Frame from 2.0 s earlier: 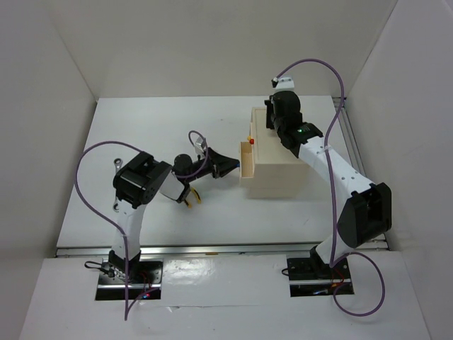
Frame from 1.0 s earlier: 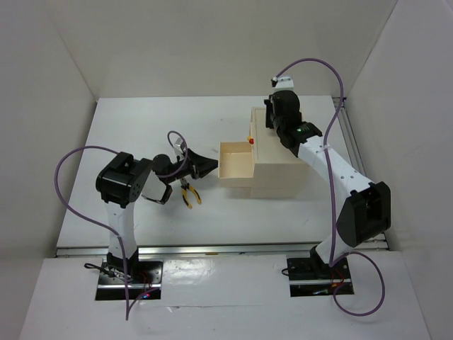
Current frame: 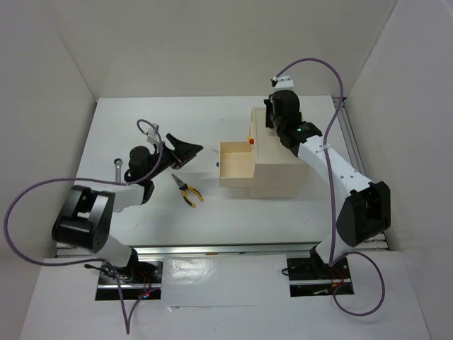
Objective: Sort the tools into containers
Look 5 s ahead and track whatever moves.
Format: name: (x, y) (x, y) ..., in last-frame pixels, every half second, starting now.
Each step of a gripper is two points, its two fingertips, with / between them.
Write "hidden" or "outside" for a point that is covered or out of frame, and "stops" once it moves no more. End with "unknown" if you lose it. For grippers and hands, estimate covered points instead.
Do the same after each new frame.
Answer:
yellow-handled pliers: (188, 191) (188, 191) (188, 191) (188, 191) (183, 162) (207, 134) (221, 154) (228, 161) (233, 159) (236, 159) (238, 165)
robot's left gripper: (195, 154)/(201, 147) (183, 186)/(200, 172) (175, 206)/(189, 196) (185, 203)/(185, 203) (169, 176)/(169, 176) (183, 136)/(183, 136) (206, 155)/(206, 155) (212, 161)/(212, 161) (220, 157)/(220, 157) (224, 155)/(224, 156) (215, 144)/(230, 163)

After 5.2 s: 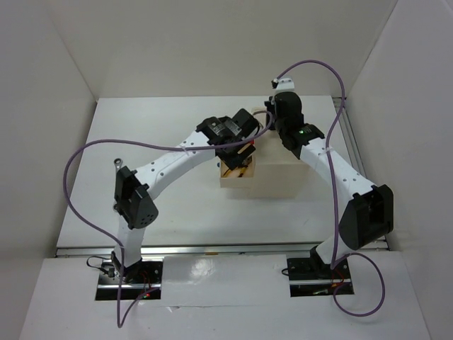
yellow-handled pliers: (239, 167) (241, 167) (248, 169) hidden hidden hidden hidden hidden hidden hidden hidden
small cream drawer with blue knob: (238, 163) (240, 163) (251, 163) (268, 163) stops
robot's left gripper: (213, 143)/(229, 161) (185, 149)/(199, 151) (232, 164)/(232, 164) (239, 175)/(243, 174) (228, 169)/(234, 161) (248, 170)/(251, 165) (246, 165)/(251, 160) (242, 171)/(247, 165) (245, 174)/(247, 168) (247, 171)/(250, 166) (248, 167)/(250, 162)

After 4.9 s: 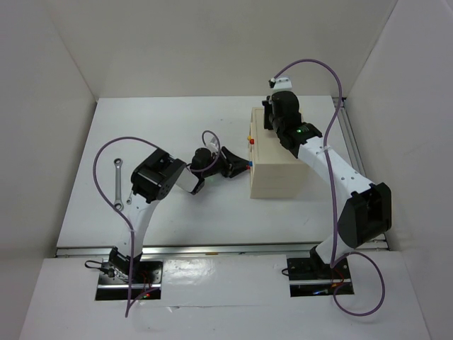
wide cream drawer with red knob: (268, 168) (268, 168) (268, 168) (268, 168) (268, 168) (243, 168) (238, 168) stops
robot's left gripper: (248, 168)/(250, 162) (249, 167)/(251, 161) (249, 171)/(251, 166) (250, 168)/(251, 165) (250, 168)/(250, 165) (223, 168)/(223, 165) (201, 167)/(201, 164) (173, 128)/(188, 120) (136, 164)/(159, 162) (128, 180)/(150, 176) (137, 183)/(144, 182)

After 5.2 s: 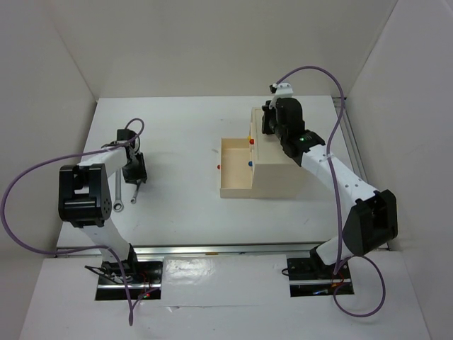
small silver wrench: (137, 187) (157, 177) (205, 159) (240, 158) (242, 169) stops
large silver wrench: (118, 185) (118, 185) (118, 185) hidden (118, 185) (118, 185) (118, 185) (124, 181) (134, 175) (188, 164) (220, 147)
robot's left gripper: (137, 183)/(144, 182) (154, 177)/(155, 177) (205, 147)/(206, 147) (232, 144)/(239, 141) (156, 134)/(174, 127) (115, 178)/(136, 171) (111, 190)/(131, 183) (115, 185)/(126, 181) (130, 175)/(134, 173) (182, 166)/(184, 164) (216, 141)/(218, 140)

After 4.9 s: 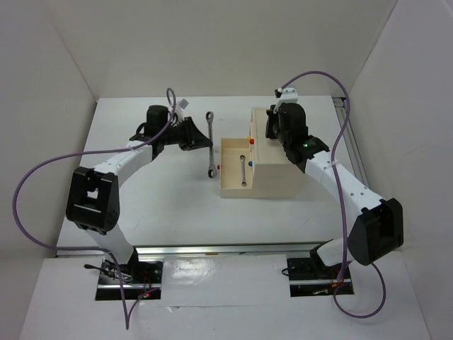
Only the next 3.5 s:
large silver wrench: (211, 144) (246, 155) (240, 166) (241, 167) (243, 168) hidden hidden hidden
wide cream drawer with red knob: (238, 168) (238, 168) (238, 168) (238, 168) (246, 168) (268, 168) stops
robot's left gripper: (209, 144)/(211, 143) (233, 148)/(233, 148) (214, 140)/(215, 139) (212, 147)/(212, 147) (225, 165)/(225, 165) (251, 181)/(251, 181) (197, 166)/(216, 161) (126, 144)/(152, 139)
robot's right gripper: (269, 122)/(269, 122) (269, 122)/(269, 122) (268, 120)/(268, 120) (267, 120)/(267, 120) (268, 119)/(268, 119) (268, 119)/(268, 119) (256, 120)/(281, 119) (264, 121)/(292, 119)

